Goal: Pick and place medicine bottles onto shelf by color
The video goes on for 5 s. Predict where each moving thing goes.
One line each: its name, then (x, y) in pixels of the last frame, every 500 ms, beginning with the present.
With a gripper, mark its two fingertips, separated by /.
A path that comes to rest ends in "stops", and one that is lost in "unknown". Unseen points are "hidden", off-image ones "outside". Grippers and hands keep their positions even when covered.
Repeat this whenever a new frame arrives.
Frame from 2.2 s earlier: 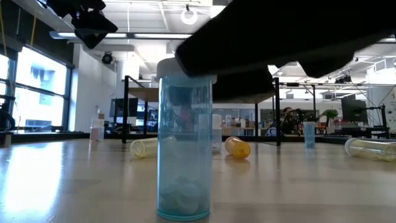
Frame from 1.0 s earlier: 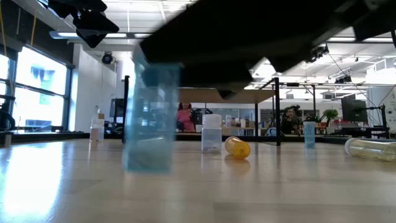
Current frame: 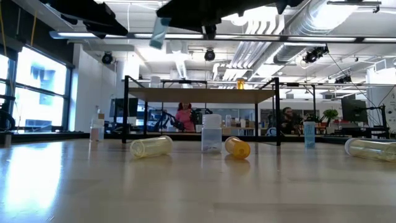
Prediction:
blue medicine bottle with white cap: (160, 30) (187, 32) (209, 40) (213, 63) (215, 80) (215, 82) stops
robot's left gripper: (126, 33)/(116, 24) (127, 34)/(117, 26) (129, 39)/(120, 35) (128, 44)/(120, 41) (128, 44)/(120, 40) (128, 44)/(120, 40) (128, 44)/(120, 40) (128, 44)/(120, 40) (127, 44)/(120, 40) (120, 57)/(117, 53) (106, 68)/(109, 64)
robot's right gripper: (160, 15)/(163, 22) (190, 27)/(194, 31) (204, 33)/(208, 36) (209, 59)/(213, 62) (210, 73)/(214, 76) (208, 79)/(211, 81) (209, 81)/(213, 82) (209, 80)/(214, 83) (208, 77)/(214, 80) (209, 64)/(215, 67) (211, 47)/(216, 49)

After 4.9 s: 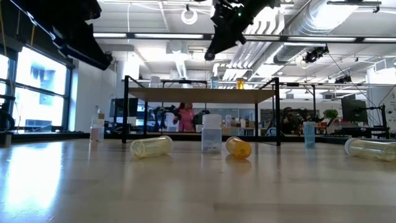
clear bottle with pink contents: (97, 130) (97, 130) (97, 130) (97, 130) (97, 130) (97, 130) (97, 130) (97, 130) (95, 130) (96, 120) (98, 105)
robot's left gripper: (106, 68)/(109, 65) (105, 73)/(108, 69) (81, 89)/(89, 89) (75, 95)/(87, 96) (80, 104)/(93, 104) (83, 112)/(98, 112) (89, 121)/(103, 122) (90, 125)/(105, 127) (93, 127)/(101, 128) (103, 108)/(111, 109) (98, 99)/(105, 100)
robot's right gripper: (209, 52)/(214, 54) (217, 40)/(221, 41) (220, 42)/(225, 44) stops

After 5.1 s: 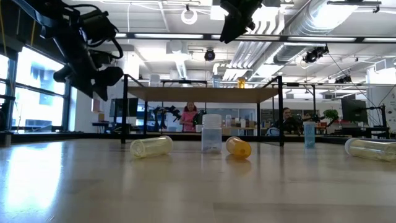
clear bottle with pink contents: (98, 102) (100, 79) (124, 60) (144, 50) (150, 70) (152, 79) stops
robot's left gripper: (97, 99)/(105, 100) (99, 76)/(106, 77) (122, 40)/(127, 38) (146, 50)/(150, 47) (152, 72)/(155, 70) (154, 81)/(159, 79) (151, 81)/(155, 80) (150, 82)/(155, 81) (149, 77)/(155, 76) (136, 52)/(141, 49) (124, 56)/(129, 51)
robot's right gripper: (221, 42)/(225, 44) (221, 42)/(225, 44) (221, 42)/(225, 44) (222, 43)/(226, 45) (224, 45)/(228, 46) (224, 45)/(228, 46) (224, 45)/(228, 46) (224, 45)/(228, 46) (224, 42)/(228, 43) (229, 44)/(233, 46) (248, 55)/(250, 58)

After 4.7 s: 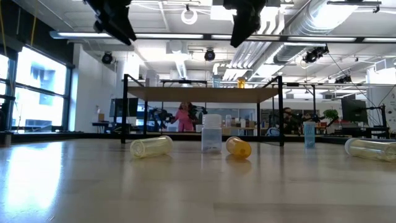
pale yellow medicine bottle with white cap: (372, 150) (372, 150) (372, 150) (372, 150) (372, 150) (372, 150) (372, 150) (372, 150) (337, 126) (279, 86) (226, 47)
robot's left gripper: (130, 45)/(135, 41) (124, 62)/(128, 57) (130, 66)/(134, 59) (131, 64)/(134, 58) (131, 64)/(134, 58) (131, 64)/(134, 58) (131, 65)/(134, 59) (131, 65)/(133, 59) (131, 65)/(133, 59) (135, 55)/(134, 45) (145, 35)/(142, 24)
robot's right gripper: (233, 47)/(236, 49) (259, 54)/(262, 56) (288, 64)/(296, 68) (309, 70)/(317, 77) (329, 83)/(342, 90) (339, 108)/(356, 112) (349, 139)/(368, 140) (351, 151)/(367, 151) (348, 149)/(358, 149) (267, 93)/(274, 96) (211, 39)/(215, 43)

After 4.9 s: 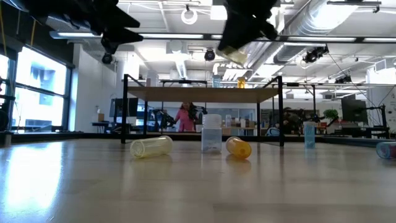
pale yellow medicine bottle with white cap: (232, 55) (201, 19) (186, 1) (182, 0) (175, 1) (174, 3) (174, 11) (172, 30) (170, 46) (169, 50) (168, 51)
robot's left gripper: (143, 39)/(140, 27) (162, 29)/(160, 17) (180, 20)/(178, 8) (181, 5)/outside (180, 8)/outside (180, 7)/(180, 2) (181, 14)/(181, 8) (179, 33)/(180, 29) (176, 54)/(177, 52) (174, 61)/(175, 59) (173, 62)/(174, 60)
robot's right gripper: (220, 50)/(225, 54) (188, 7)/(191, 11) outside outside outside outside outside/(171, 1) (174, 12)/(180, 21) outside/(181, 6) (170, 17)/(174, 25) (165, 31)/(170, 38)

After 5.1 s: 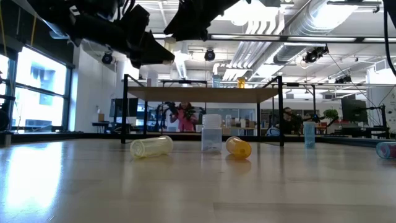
pale yellow medicine bottle with white cap: (168, 51) (170, 48) (170, 49) (172, 48) (176, 40) (179, 45) (178, 67) (181, 79) (183, 81) stops
robot's left gripper: (174, 61)/(175, 59) (175, 57)/(176, 54) (175, 57)/(176, 54) (174, 60)/(176, 55) (167, 56)/(170, 49) (154, 46)/(156, 38) (150, 42)/(152, 34) stops
robot's right gripper: (166, 34)/(170, 41) (167, 37)/(170, 43) (167, 37)/(170, 42) (168, 39)/(171, 43) (174, 34)/(178, 37) (179, 26)/(182, 29) (173, 61)/(176, 63) (178, 73)/(182, 74) (180, 75)/(184, 77) (178, 78)/(182, 79) (178, 79)/(182, 80)

